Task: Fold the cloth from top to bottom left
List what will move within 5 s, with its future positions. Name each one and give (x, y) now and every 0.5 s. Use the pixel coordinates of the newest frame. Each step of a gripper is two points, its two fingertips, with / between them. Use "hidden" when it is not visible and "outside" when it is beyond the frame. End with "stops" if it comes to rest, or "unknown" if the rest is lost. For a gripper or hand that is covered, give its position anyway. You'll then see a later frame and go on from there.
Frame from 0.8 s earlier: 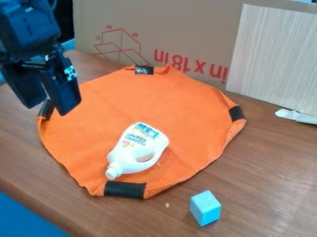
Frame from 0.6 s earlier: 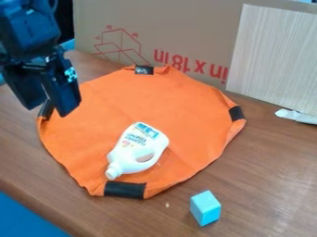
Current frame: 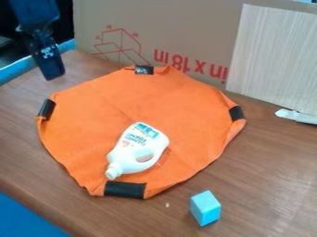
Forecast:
orange cloth with black tape: (137, 126) (137, 126) (137, 126) (137, 126) (137, 126) (137, 126) (136, 126) (136, 126) (135, 127) (134, 129) (132, 136)
black robot gripper: (56, 77)/(55, 69) (93, 66)/(90, 58) (122, 60)/(117, 54) (138, 64)/(134, 57) (144, 71)/(139, 63) (148, 77)/(142, 68) (143, 78)/(139, 70) (137, 78)/(133, 72) (130, 77)/(127, 73) (121, 88)/(117, 84) (111, 111)/(108, 106)

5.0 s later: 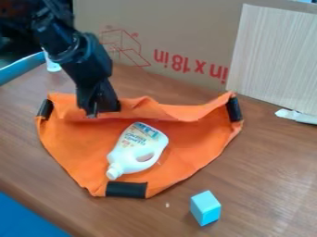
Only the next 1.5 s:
orange cloth with black tape: (132, 136) (133, 142) (132, 146) (131, 149)
black robot gripper: (111, 111)/(108, 106) (106, 125)/(102, 120) (107, 146)/(103, 141) (100, 160)/(102, 140)

